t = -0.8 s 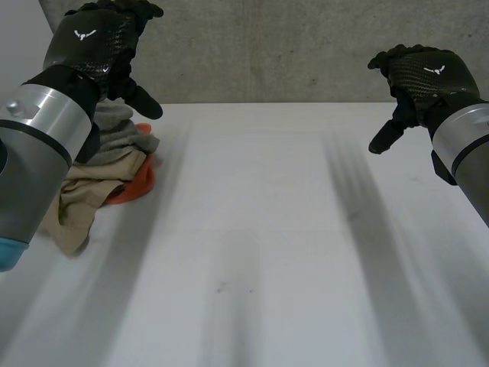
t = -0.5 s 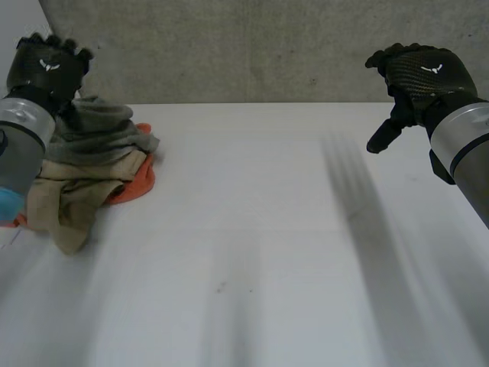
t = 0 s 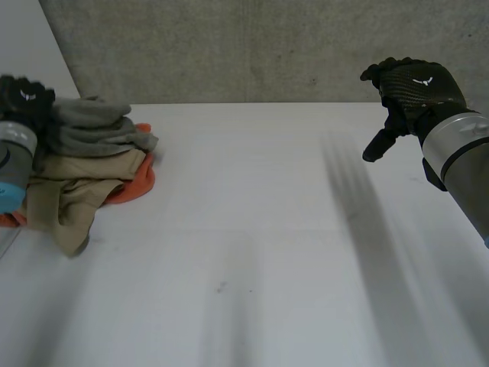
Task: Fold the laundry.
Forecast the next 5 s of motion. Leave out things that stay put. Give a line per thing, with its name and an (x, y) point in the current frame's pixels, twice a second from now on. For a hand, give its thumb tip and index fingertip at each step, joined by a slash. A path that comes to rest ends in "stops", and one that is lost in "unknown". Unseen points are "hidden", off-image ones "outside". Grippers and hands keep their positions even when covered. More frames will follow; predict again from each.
gray towel: (94, 129) (189, 185) (264, 230) (267, 220) (279, 171) (282, 151) (260, 209) (259, 210) (258, 210) (264, 214) (277, 148)
left robot hand: (56, 147)/(54, 103) (133, 179)/(146, 121) (195, 212)/(217, 146) (190, 223)/(208, 173) (186, 142)/(200, 103) (177, 95)/(185, 68) (157, 157)/(163, 136) (155, 169)/(160, 149) (152, 175)/(157, 154) (146, 191)/(152, 171) (125, 129)/(132, 117)
right robot hand: (368, 158)/(363, 77) (370, 162)/(360, 84) (369, 183)/(353, 110) (360, 233)/(342, 179) (377, 143)/(367, 106) (368, 98)/(360, 66) (334, 208)/(313, 153) (386, 249)/(364, 203) (381, 237)/(365, 204) (408, 210)/(396, 194) (452, 197)/(436, 182)

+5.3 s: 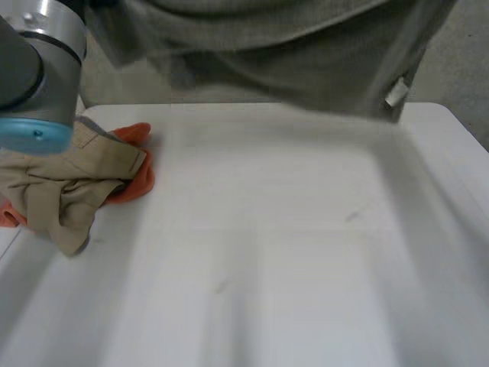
gray towel: (279, 40) (260, 160) (265, 204) (267, 204) (268, 201) (273, 205) (293, 239) (288, 138) (283, 88) (298, 228) (298, 230)
left robot hand: (109, 2)/(115, 0) (142, 160)/(147, 131) (151, 236)/(160, 198) (141, 267)/(152, 244) (142, 253)/(153, 231) (140, 247)/(151, 227) (127, 272)/(139, 251) (128, 106)/(136, 87) (109, 87)/(121, 81) (139, 285)/(152, 264) (156, 240)/(168, 199)
right robot hand: outside (414, 148)/(404, 131) (408, 206)/(397, 189) (407, 214)/(396, 197) (406, 218)/(395, 201) (418, 225)/(407, 208) (477, 243)/(468, 225) (484, 68)/(476, 49) outside (487, 268)/(478, 255) (450, 213)/(433, 185)

